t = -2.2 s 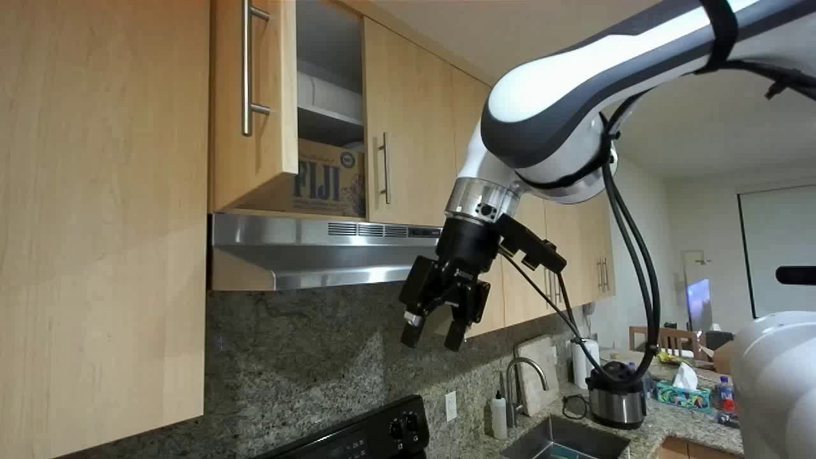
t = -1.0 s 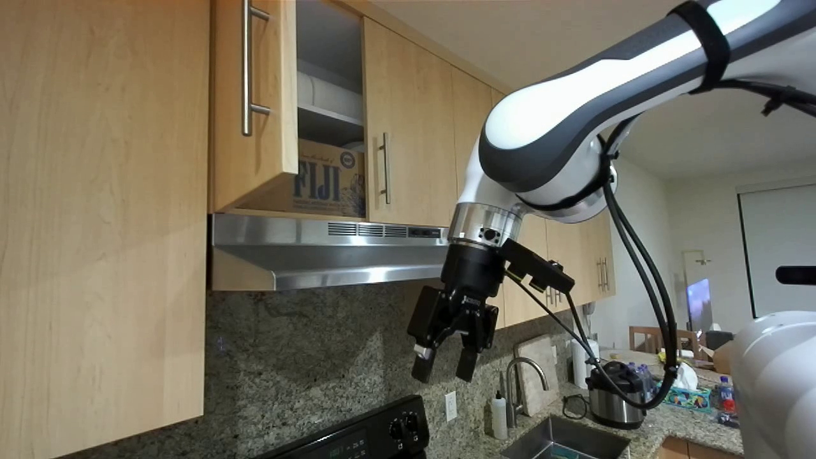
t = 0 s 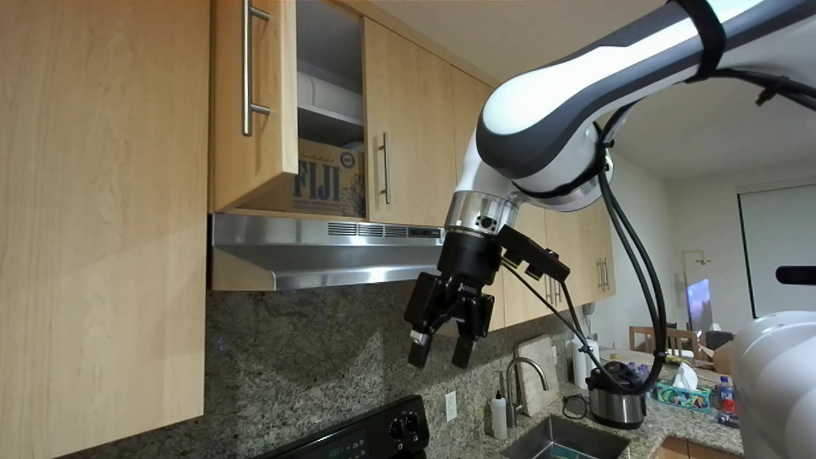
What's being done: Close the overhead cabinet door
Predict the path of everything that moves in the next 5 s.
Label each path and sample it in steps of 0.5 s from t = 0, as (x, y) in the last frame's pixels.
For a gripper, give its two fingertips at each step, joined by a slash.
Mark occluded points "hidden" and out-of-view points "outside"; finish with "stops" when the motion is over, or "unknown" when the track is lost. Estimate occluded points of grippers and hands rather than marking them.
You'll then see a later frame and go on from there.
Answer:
gripper: (458, 367)/(417, 367) (392, 298)/(340, 296) (307, 185)/(227, 175) (273, 96)/(181, 86) (237, 21)/outside (258, 19)/(170, 3) (242, 26)/(158, 6) (241, 32)/(165, 19) (261, 18)/(193, 10) (266, 35)/(202, 31) (293, 65)/(239, 65)

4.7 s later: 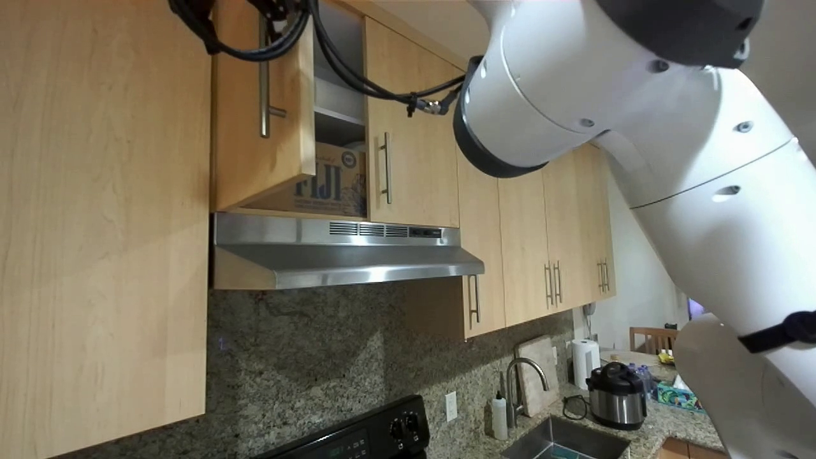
wooden cabinet door with metal handle: (263, 92) (270, 93) (278, 94) (286, 94) (288, 94) (290, 95) (296, 96) (301, 98) stops
gripper: (280, 54)/(221, 53) (305, 70)/(254, 71) (329, 75)/(283, 79) (334, 75)/(290, 82) (345, 85)/(304, 97) (343, 88)/(303, 100) (348, 118)/(313, 134) (369, 130)/(338, 149) (389, 146)/(366, 164) (386, 170)/(365, 183) (361, 183)/(342, 187)

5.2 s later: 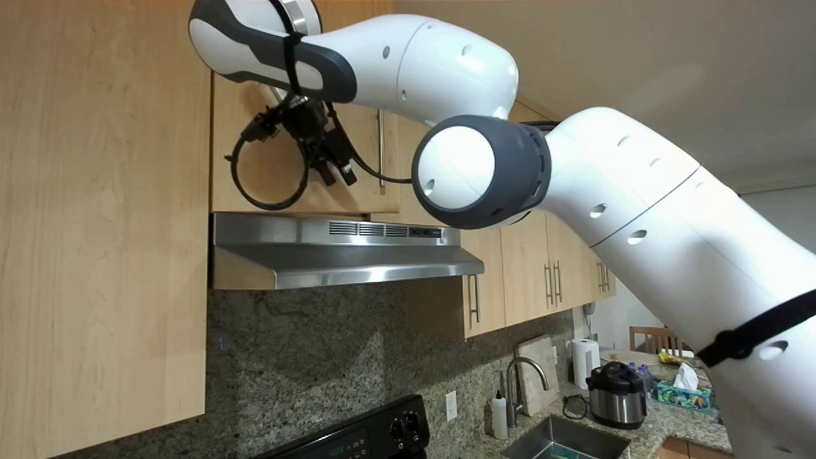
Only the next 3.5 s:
gripper: (353, 183)/(335, 184) (340, 189)/(325, 183) (328, 197)/(317, 186) (323, 196)/(313, 183) (327, 180)/(315, 171) (348, 126)/(323, 134) (364, 126)/(330, 152) (378, 126)/(338, 159)

